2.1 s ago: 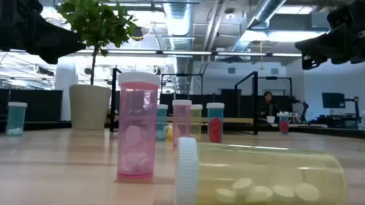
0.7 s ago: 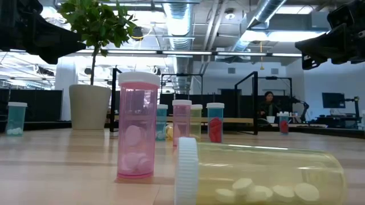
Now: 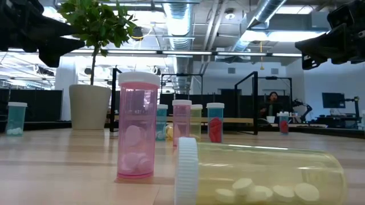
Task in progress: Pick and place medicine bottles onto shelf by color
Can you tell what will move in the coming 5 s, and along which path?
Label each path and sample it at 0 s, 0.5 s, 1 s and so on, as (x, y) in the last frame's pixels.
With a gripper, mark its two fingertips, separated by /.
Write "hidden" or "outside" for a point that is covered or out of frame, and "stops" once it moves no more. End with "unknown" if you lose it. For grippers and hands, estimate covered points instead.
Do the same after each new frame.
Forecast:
robot's left gripper: (85, 44)/(78, 33) (82, 39)/(74, 18) (83, 24)/(76, 1) outside outside (114, 1)/outside (86, 66)/(86, 55) (61, 76)/(55, 76) (40, 88)/(36, 91) (19, 104)/(23, 107) (16, 116)/(22, 119)

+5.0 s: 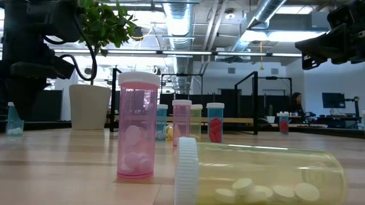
teal bottle with white pills: (16, 119) (16, 119) (69, 109) (122, 99) (153, 94) (150, 97) (147, 98) (144, 99) (145, 105) stops
robot's left gripper: (16, 116)/(22, 119) (17, 117)/(21, 119) (59, 103)/(64, 101) (135, 88)/(139, 86) (158, 90)/(161, 89) (154, 97)/(157, 96) (149, 101)/(150, 101) (147, 100)/(146, 101) (146, 107)/(144, 107) stops

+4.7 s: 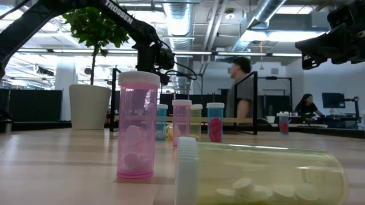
robot's left gripper: (146, 108)/(144, 108) (145, 102)/(143, 102) (147, 99)/(145, 100) (157, 85)/(155, 86) (179, 74)/(178, 73) (175, 62)/(173, 56) (143, 74)/(137, 69) (153, 91)/(148, 88) (162, 100)/(158, 99) (164, 107)/(160, 106) (164, 114)/(159, 114)

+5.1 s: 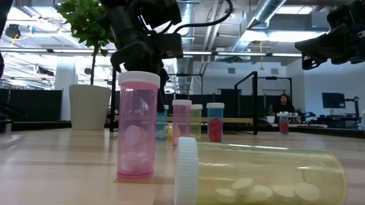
teal bottle with white pills: (161, 122) (163, 121) (164, 119) (165, 115) (165, 102) (162, 95) (159, 95) (162, 94) (165, 96) (166, 100) (162, 101)
robot's left gripper: (166, 113)/(162, 113) (166, 113)/(162, 113) (165, 113)/(163, 113) (170, 101)/(168, 100) (172, 83)/(172, 82) (162, 90)/(164, 90) (161, 90)/(162, 89) (164, 88)/(166, 87) (165, 88)/(167, 87) (169, 91)/(172, 90) (163, 94)/(165, 94)

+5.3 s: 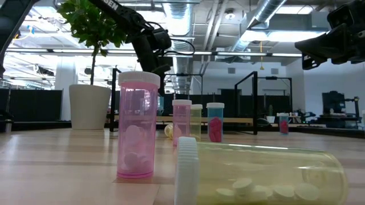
robot's left gripper: (161, 96)/(164, 96) (161, 101)/(164, 101) (159, 102)/(161, 102) (159, 102)/(162, 102) (162, 97)/(167, 97) (174, 81)/(178, 81) (194, 68)/(200, 65) (192, 62)/(203, 57) (166, 93)/(182, 88) (162, 120)/(180, 115) (166, 140)/(184, 136)

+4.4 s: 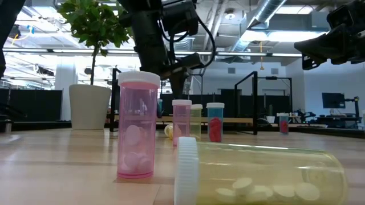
yellow pill bottle: (172, 131) (172, 131) (172, 131) (178, 124) (199, 95) (208, 72) (215, 66) (217, 71) (209, 76) (206, 86) (206, 96)
robot's left gripper: (162, 118)/(180, 113) (166, 139)/(184, 134) (167, 140)/(180, 137) (181, 127)/(188, 125) (201, 93)/(206, 92) (207, 71)/(213, 70) (216, 64)/(222, 63) (219, 70)/(223, 68) (211, 74)/(215, 73) (211, 83)/(215, 82) (208, 92)/(212, 91)

